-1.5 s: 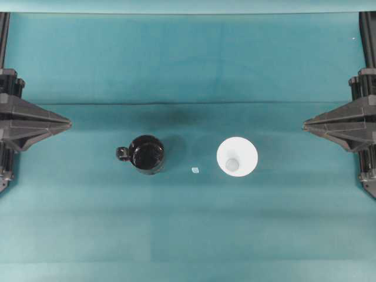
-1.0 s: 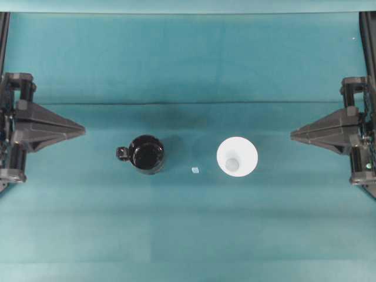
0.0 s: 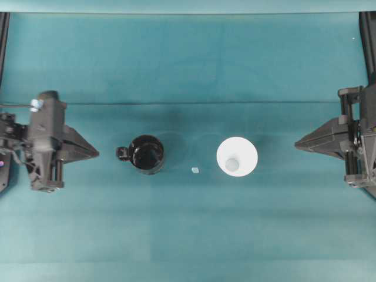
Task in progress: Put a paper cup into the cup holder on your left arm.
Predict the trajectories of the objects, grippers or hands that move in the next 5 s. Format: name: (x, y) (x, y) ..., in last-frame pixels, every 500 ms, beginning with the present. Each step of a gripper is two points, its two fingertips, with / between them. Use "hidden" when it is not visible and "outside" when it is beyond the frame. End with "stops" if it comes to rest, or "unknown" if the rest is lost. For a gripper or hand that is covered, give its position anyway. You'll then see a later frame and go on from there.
black cup holder with handle: (146, 155) (146, 155) (146, 155) (146, 155) (146, 155) (151, 152) (156, 150) (161, 148) (181, 148) (188, 152) (190, 155)
robot's left gripper: (97, 152)/(97, 153) (103, 149)/(103, 162) (105, 140)/(108, 174) (126, 138)/(129, 171) (125, 140)/(128, 167) (122, 149)/(124, 161) (127, 147)/(128, 160) (139, 140)/(140, 153) (164, 141)/(164, 154) (170, 143)/(170, 156) (173, 147)/(173, 160)

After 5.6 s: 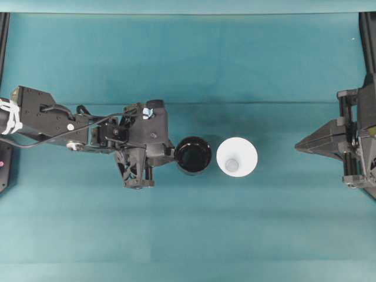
robot's left gripper: (174, 147)/(175, 159) (174, 147)/(175, 159) (174, 136)/(175, 169) (174, 134)/(175, 171) (164, 133)/(165, 172) (147, 134)/(147, 173) (143, 134)/(143, 173) stops
robot's right gripper: (299, 146)/(299, 146) (299, 146)/(299, 146) (299, 146)/(299, 146) (292, 146)/(292, 144) (276, 159)/(283, 122) (241, 158)/(249, 125) (235, 151)/(246, 120) (234, 153)/(244, 122) (234, 150)/(239, 131) (236, 147)/(236, 146) (246, 144)/(246, 142)

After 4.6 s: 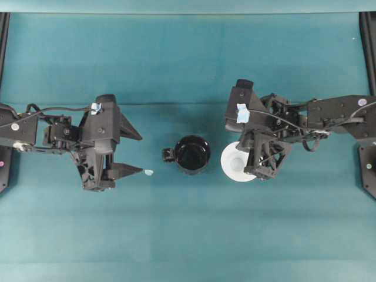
white paper cup: (241, 162) (235, 150) (211, 143) (196, 146) (194, 149) stops
robot's right gripper: (238, 147)/(239, 145) (243, 137)/(243, 136) (205, 125)/(205, 123) (195, 133)/(195, 132) (194, 133)/(194, 132) (193, 135)/(194, 133) (191, 136)/(192, 134) (192, 136)/(193, 134) (186, 150)/(198, 120) (189, 151)/(202, 121) (203, 147)/(213, 115)

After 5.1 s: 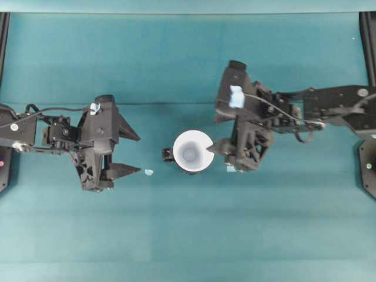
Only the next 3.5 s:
robot's right gripper: (208, 151)/(216, 118) (216, 153)/(221, 118) (216, 153)/(221, 118) (217, 153)/(222, 118) (217, 154)/(222, 118) (218, 154)/(222, 119) (220, 155)/(225, 120) (222, 159)/(226, 123)

